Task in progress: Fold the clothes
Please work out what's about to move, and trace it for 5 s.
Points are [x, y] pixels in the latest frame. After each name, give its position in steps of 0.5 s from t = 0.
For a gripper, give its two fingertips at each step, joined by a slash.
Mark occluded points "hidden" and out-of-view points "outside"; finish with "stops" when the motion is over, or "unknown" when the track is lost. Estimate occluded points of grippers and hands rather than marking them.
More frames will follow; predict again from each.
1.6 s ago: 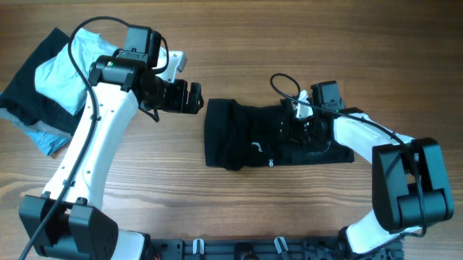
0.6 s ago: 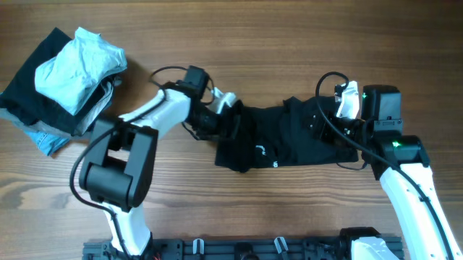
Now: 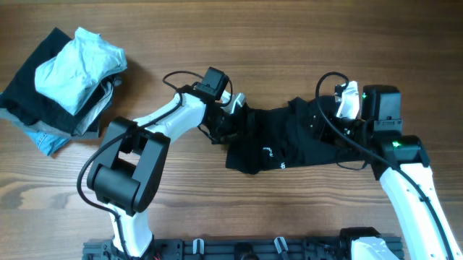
black garment with white logo: [290, 136] [265, 140] [240, 144] [254, 148] [259, 149] [258, 147] [255, 144] [261, 145] [265, 147] stops
robot's left gripper: [237, 142]/[263, 137] [237, 152]/[238, 151] [195, 132]/[195, 132] [235, 135]/[237, 135] [253, 145]/[278, 155] [213, 106]/[230, 108] [212, 105]/[231, 107] [214, 103]/[231, 106] [240, 130]/[248, 132] [246, 146]/[255, 149] [199, 118]/[216, 116]
robot's right gripper: [301, 119]/[310, 122] [304, 120]/[314, 124] [307, 139]/[309, 140] [293, 150]/[294, 151] [293, 151]/[299, 154] [275, 138]/[284, 140] [261, 128]/[261, 128] [299, 134]/[300, 134] [308, 144]/[313, 146] [295, 138]/[299, 140] [262, 150]/[267, 151]

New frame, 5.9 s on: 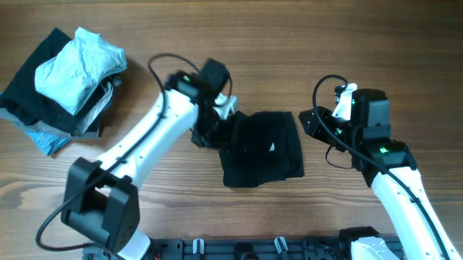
black garment with white logo: [261, 149] [264, 142] [267, 134] [269, 136] [274, 135] [275, 133] [247, 119] [177, 85] [107, 52] [64, 90] [62, 90]
robot's left gripper: [231, 148]/[231, 148] [236, 126]/[236, 126] [212, 114]/[236, 114] [224, 131]/[237, 131] [245, 132]/[245, 132] [223, 128]/[240, 116] [246, 139]/[270, 132] [263, 141]/[264, 140] [109, 56]/[110, 56] [75, 114]/[84, 87] [71, 111]/[113, 107]
robot's right gripper: [301, 114]/[309, 118] [303, 120]/[311, 124] [300, 119]/[310, 122] [301, 127]/[301, 127] [303, 152]/[303, 152] [298, 128]/[302, 128] [295, 137]/[295, 137] [298, 149]/[299, 149] [309, 129]/[310, 129] [305, 132]/[305, 132] [320, 90]/[325, 89]

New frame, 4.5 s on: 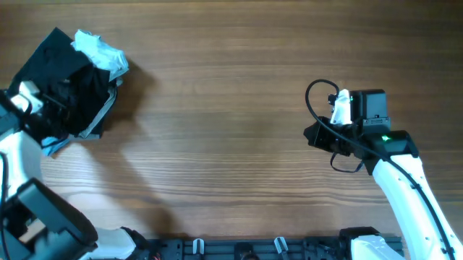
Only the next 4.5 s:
robot's left gripper: [75, 114]/[84, 87] [71, 111]/[113, 107] [75, 155]/[133, 163] [75, 155]/[133, 163] [74, 156]/[133, 163] [74, 156]/[133, 163] [82, 155]/[139, 168] [99, 135]/[151, 152] [140, 133]/[179, 153] [149, 135]/[185, 154]
robot's right gripper: [305, 132]/[305, 132] [320, 90]/[325, 89] [328, 91]/[362, 90] [346, 98]/[394, 90] [320, 145]/[359, 137] [310, 148]/[346, 139] stops

